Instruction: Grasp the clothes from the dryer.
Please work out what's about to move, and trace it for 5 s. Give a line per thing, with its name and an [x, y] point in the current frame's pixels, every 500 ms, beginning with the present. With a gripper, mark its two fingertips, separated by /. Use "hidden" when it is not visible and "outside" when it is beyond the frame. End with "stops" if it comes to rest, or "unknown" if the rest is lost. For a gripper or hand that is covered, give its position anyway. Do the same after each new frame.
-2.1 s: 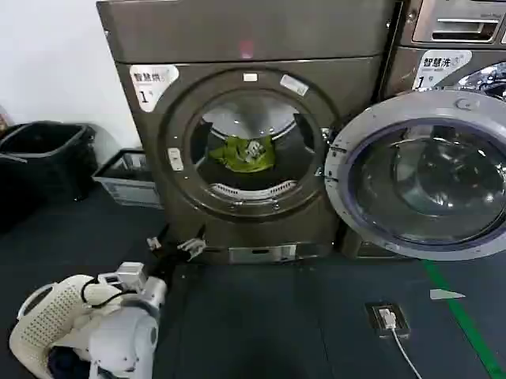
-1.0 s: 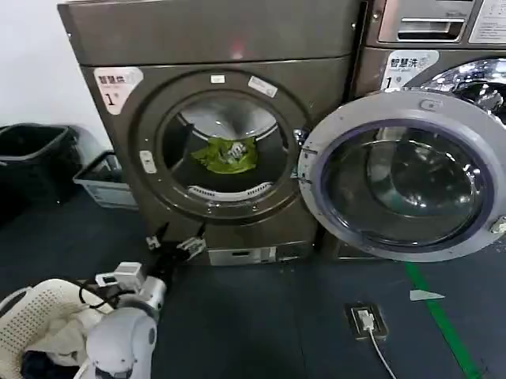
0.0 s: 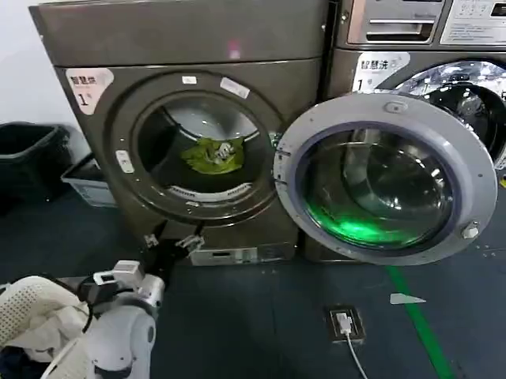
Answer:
green printed garment: [214, 156] [207, 156] [208, 158] [210, 163] [206, 169] [208, 174] [207, 181] [207, 189] [206, 197] [206, 205] [201, 218]
black robot gripper: [166, 220]/[203, 220] [164, 216]/[200, 216] [160, 214]/[198, 213] stops

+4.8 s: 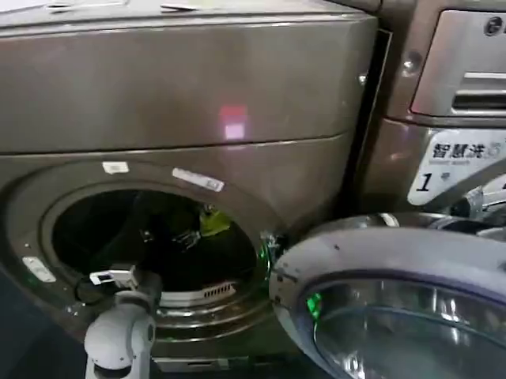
green printed garment: [204, 212] [198, 227] hidden hidden hidden hidden hidden hidden hidden hidden hidden
black robot gripper: [159, 215]/[198, 216] [157, 215]/[196, 216] [157, 215]/[196, 216] [159, 211]/[194, 212] [161, 209]/[192, 210] [163, 216]/[192, 216] [166, 222]/[193, 223] [168, 229]/[193, 231] [172, 235]/[191, 236] [178, 236]/[185, 237] [179, 235]/[183, 236]

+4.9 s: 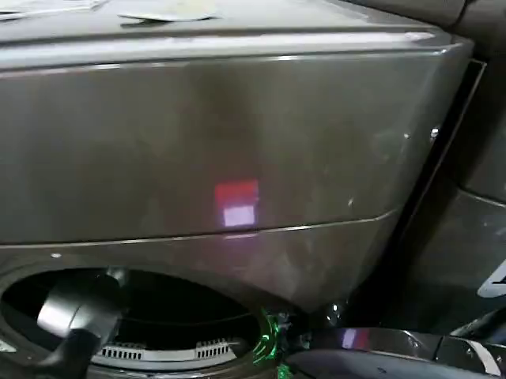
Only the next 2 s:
black robot gripper: [179, 236]/[183, 237] [179, 230]/[183, 231] [176, 219]/[179, 220] [173, 210]/[177, 211] [172, 208]/[176, 208]

